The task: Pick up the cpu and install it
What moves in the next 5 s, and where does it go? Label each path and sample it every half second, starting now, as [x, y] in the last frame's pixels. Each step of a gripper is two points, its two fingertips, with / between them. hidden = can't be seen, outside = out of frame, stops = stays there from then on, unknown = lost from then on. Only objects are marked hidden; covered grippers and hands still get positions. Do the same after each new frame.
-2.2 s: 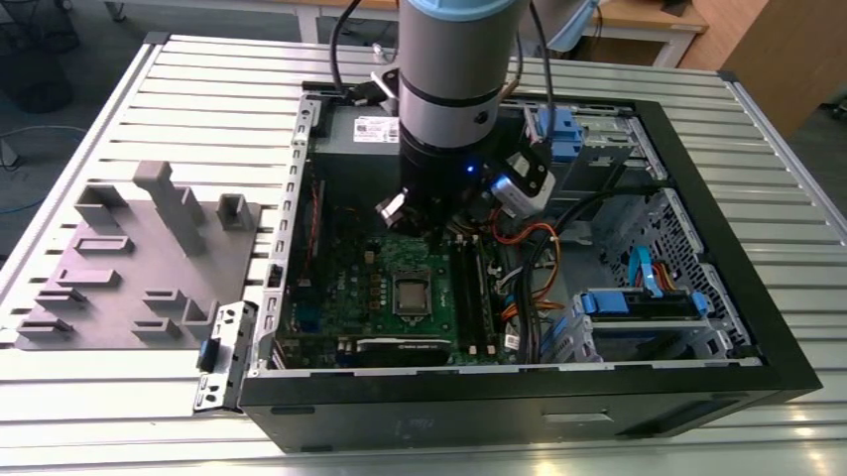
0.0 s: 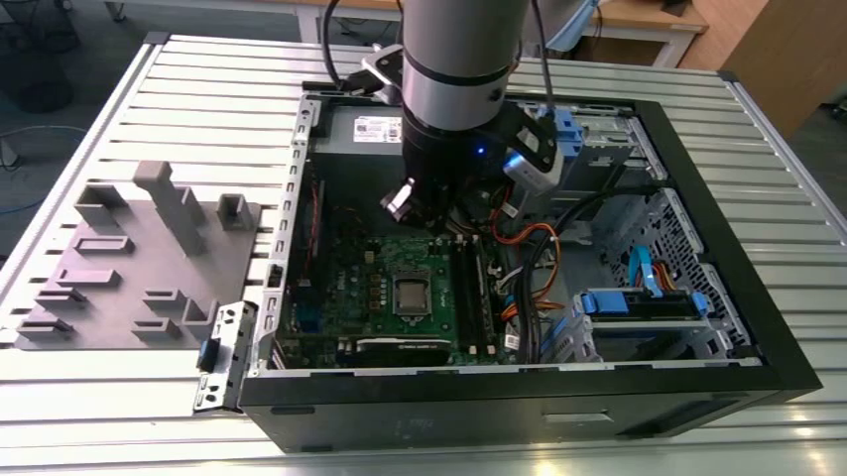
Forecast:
gripper: [438, 234]/[438, 234] [438, 232]/[438, 232] [437, 228]/[437, 228] [436, 226]/[436, 226] [435, 221]/[435, 222] [434, 220]/[434, 220] [433, 217]/[433, 217] [434, 219]/[433, 219] [436, 220]/[436, 220] stops

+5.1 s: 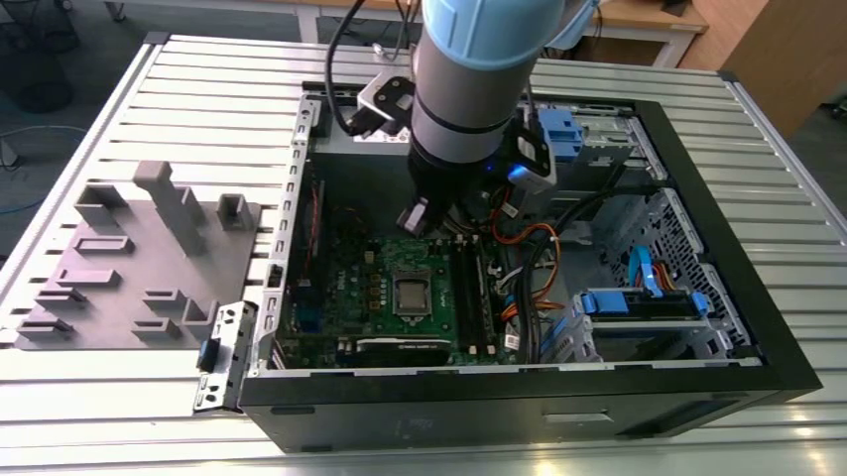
gripper: [437, 227]/[436, 228] [437, 232]/[437, 233] [438, 238]/[437, 238] [439, 246]/[439, 246] [440, 255]/[440, 255] [440, 259]/[440, 260] [440, 263]/[440, 264] [440, 264]/[440, 264] [440, 269]/[440, 269] stops

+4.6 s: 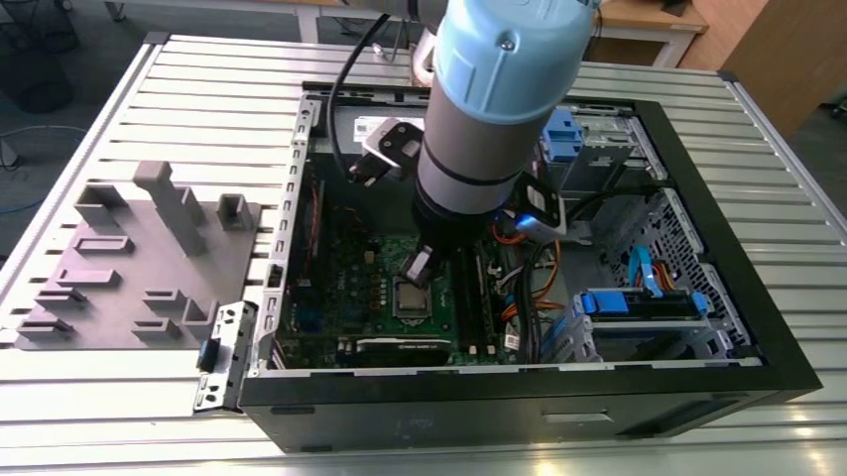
gripper: [440, 274]/[440, 274] [440, 276]/[440, 276] [440, 277]/[439, 278] [440, 279]/[440, 279] [440, 282]/[440, 282] [441, 284]/[440, 285] [439, 285]/[439, 285] [439, 287]/[438, 287] [439, 289]/[439, 290] stops

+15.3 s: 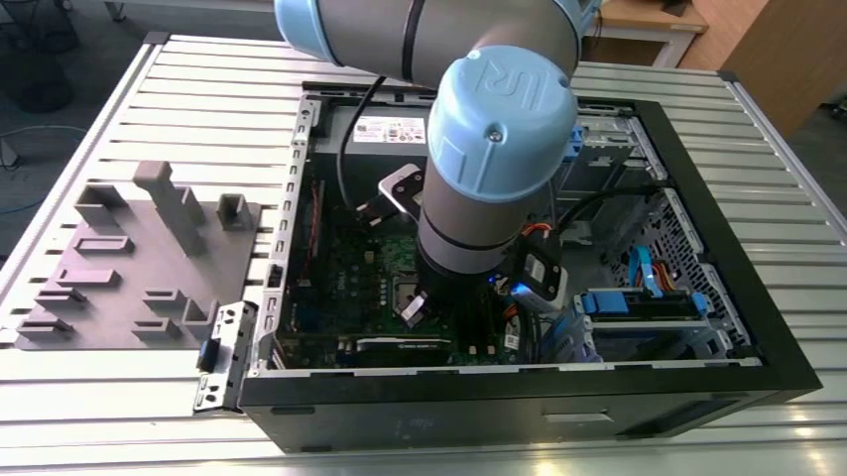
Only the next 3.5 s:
gripper: [447, 318]/[447, 318] [448, 313]/[448, 313] [450, 304]/[450, 305] [449, 303]/[449, 303] [441, 298]/[440, 298] [430, 292]/[430, 293] [424, 289]/[424, 290] [424, 288]/[424, 288]

